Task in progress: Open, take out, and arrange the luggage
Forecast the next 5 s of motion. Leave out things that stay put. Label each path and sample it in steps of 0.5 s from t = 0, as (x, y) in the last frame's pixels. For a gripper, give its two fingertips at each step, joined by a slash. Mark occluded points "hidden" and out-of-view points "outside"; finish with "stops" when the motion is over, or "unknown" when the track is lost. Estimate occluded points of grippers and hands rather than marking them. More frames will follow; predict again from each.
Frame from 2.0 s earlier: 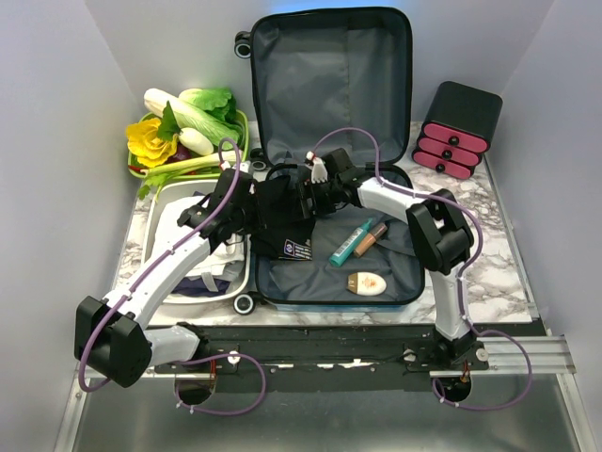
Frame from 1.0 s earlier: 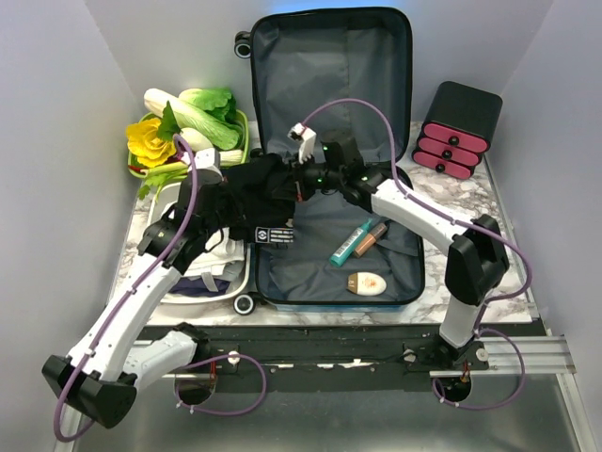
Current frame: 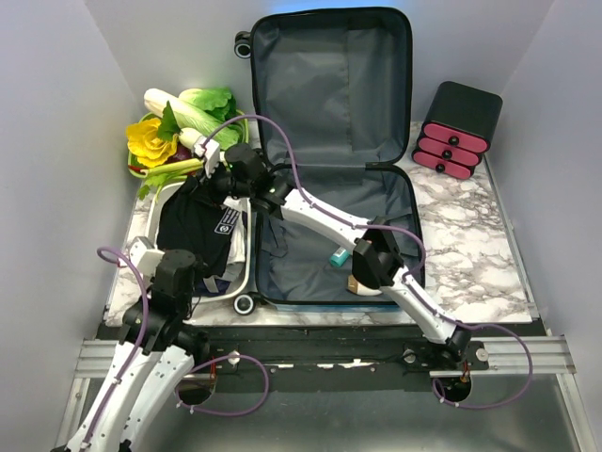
black garment with white label: (196, 228) (196, 229) (195, 233) (196, 236) (197, 236) (198, 235) (199, 235) stops
robot's left gripper: (197, 258)/(198, 256) (174, 261)/(191, 235) (163, 236)/(191, 211) (174, 226)/(195, 202) (181, 227)/(200, 204) (172, 196)/(194, 174) (199, 248)/(222, 228) (192, 246)/(216, 226) (189, 206)/(215, 189) (187, 192)/(213, 175) (199, 191)/(222, 174)
robot's right gripper: (192, 195)/(194, 191) (199, 190)/(216, 169) (205, 247)/(216, 222) (219, 281)/(229, 257) (231, 269)/(240, 245) (244, 242)/(263, 213) (298, 226)/(325, 212) (320, 220)/(349, 210) (393, 182)/(424, 188) (448, 142)/(479, 153) (465, 106)/(496, 114)

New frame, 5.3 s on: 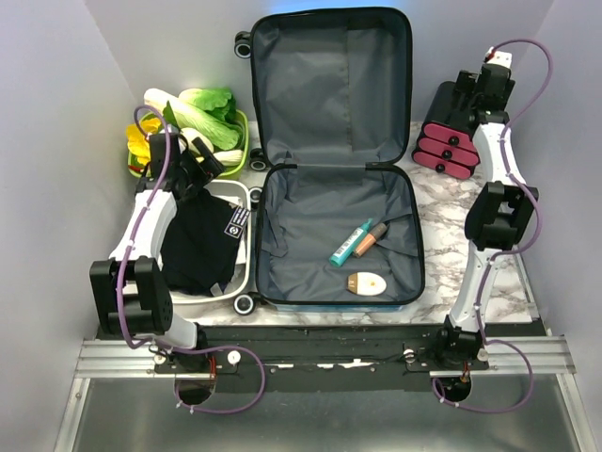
black drawer organizer: (457, 129) (457, 129) (457, 129) (465, 136) (468, 140) (469, 142) (467, 141) (466, 140) (458, 141) (452, 142) (452, 142)
pink top drawer: (455, 136) (455, 136) (455, 136) (472, 144) (481, 149) (483, 150) (480, 149) (478, 148) (465, 151) (458, 157) (458, 166)
pink middle drawer: (449, 151) (449, 151) (449, 151) (464, 159) (472, 165) (475, 167) (473, 166) (472, 165) (459, 167) (451, 168) (451, 168)
robot's left gripper: (200, 184)/(223, 167) (187, 164)/(213, 147) (189, 166)/(214, 149) (190, 166)/(215, 150) (194, 170)/(218, 154) (196, 174)/(220, 159) (195, 174)/(220, 158) (195, 173)/(220, 158) (195, 173)/(220, 158) (194, 178)/(219, 163) (196, 181)/(220, 166)
robot's right gripper: (459, 99)/(489, 105) (449, 112)/(478, 114) (428, 113)/(458, 113) (438, 127)/(469, 127) (450, 154)/(483, 155) (468, 165)/(500, 166) (470, 165)/(490, 161) (474, 160)/(482, 158) (459, 165)/(468, 163) (451, 179)/(461, 181) (447, 186)/(476, 194)

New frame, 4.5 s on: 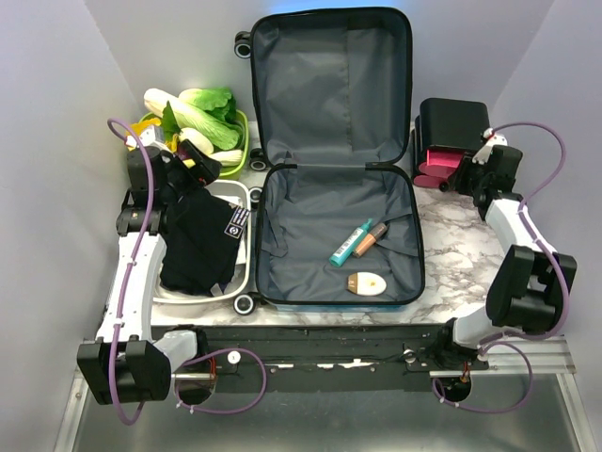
pink top drawer: (458, 157) (458, 166) (458, 171) stops
tan foundation bottle: (371, 239) (371, 239) (371, 239) (369, 238) (366, 238) (368, 240) (365, 241) (365, 240) (373, 220) (379, 206) hidden
teal tube: (351, 242) (351, 242) (351, 242) (350, 241) (342, 240) (337, 244) (335, 244) stops
robot's left gripper: (194, 178)/(219, 163) (196, 181)/(220, 166) (199, 185)/(222, 169) (202, 193)/(225, 177) (204, 193)/(227, 177) (204, 193)/(227, 177) (205, 194)/(227, 178) (205, 194)/(227, 178) (205, 194)/(227, 178) (203, 193)/(226, 178) (197, 199)/(221, 183)
robot's right gripper: (451, 179)/(461, 181) (446, 186)/(475, 193) (409, 195)/(440, 199) (368, 243)/(390, 246) (368, 237)/(382, 241) (364, 229)/(378, 234) (365, 233)/(380, 238) (364, 229)/(379, 236) (370, 215)/(379, 220) (395, 163)/(407, 161) (444, 131)/(452, 122)

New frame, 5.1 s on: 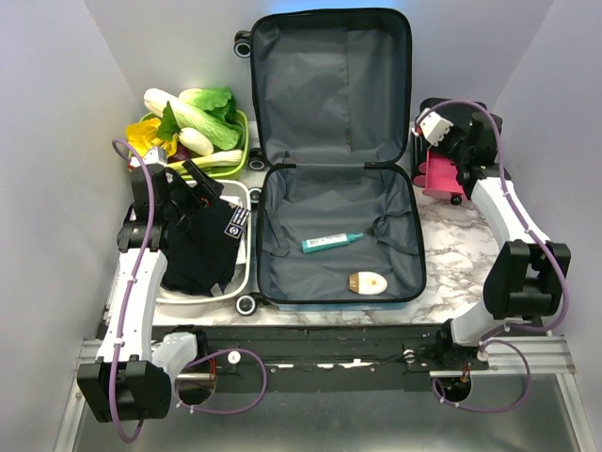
robot's right gripper: (444, 138)/(451, 129) (442, 154)/(448, 145) (444, 157)/(450, 148) (447, 165)/(453, 156) (443, 167)/(448, 158) (442, 168)/(449, 154) (442, 168)/(450, 153) (444, 165)/(453, 148) (453, 151)/(485, 133) (463, 197)/(497, 205) (442, 208)/(467, 210)

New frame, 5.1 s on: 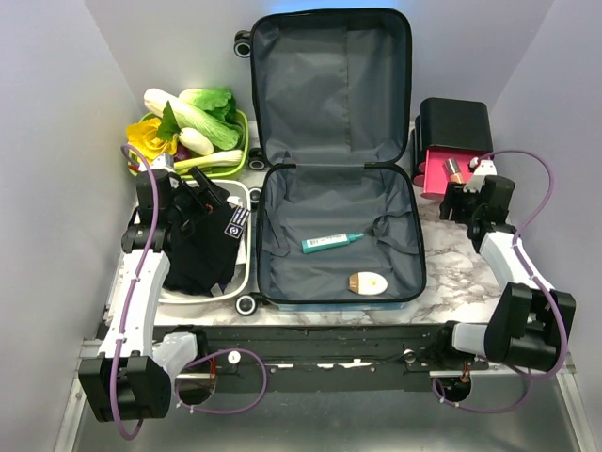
pink top drawer: (456, 173) (456, 172) (457, 165) (457, 156) (457, 151) stops
tan foundation bottle: (455, 177) (455, 175) (456, 167) (456, 156) hidden hidden hidden hidden hidden hidden hidden
robot's right gripper: (442, 205)/(464, 206) (447, 202)/(457, 202) (452, 189)/(461, 189) (452, 172)/(462, 173) (452, 159)/(461, 160) (450, 149)/(469, 152) (447, 169)/(470, 167) (441, 175)/(461, 172) (444, 169)/(458, 166) (448, 168)/(455, 167) (450, 183)/(457, 182)

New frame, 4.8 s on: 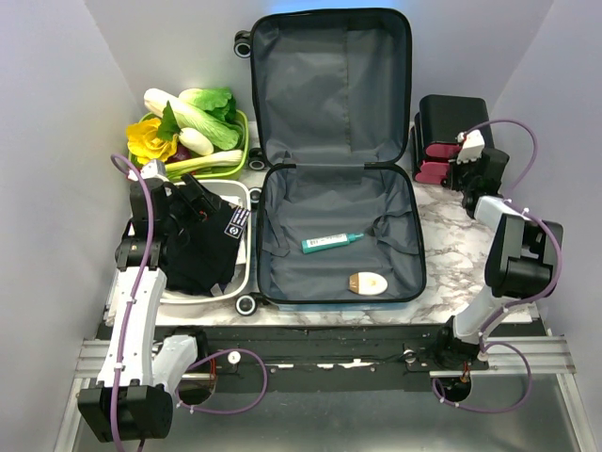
teal tube: (331, 242) (331, 242) (331, 242) (331, 242) (331, 243) (331, 237) (332, 220) hidden hidden hidden (455, 175)
robot's left gripper: (193, 213)/(218, 197) (192, 213)/(218, 197) (192, 213)/(218, 197) (192, 213)/(218, 197) (191, 212)/(218, 197) (192, 214)/(219, 199) (190, 213)/(217, 199) (184, 214)/(212, 198) (173, 210)/(202, 192) (166, 211)/(196, 193) (163, 214)/(194, 195)
robot's right gripper: (448, 173)/(456, 171) (450, 191)/(458, 189) (443, 201)/(465, 196) (379, 208)/(398, 180) (330, 248)/(329, 227) (326, 254)/(325, 246) (329, 218)/(328, 208) (419, 175)/(423, 166) (440, 166)/(444, 157) (448, 174)/(452, 166) (453, 178)/(457, 169)

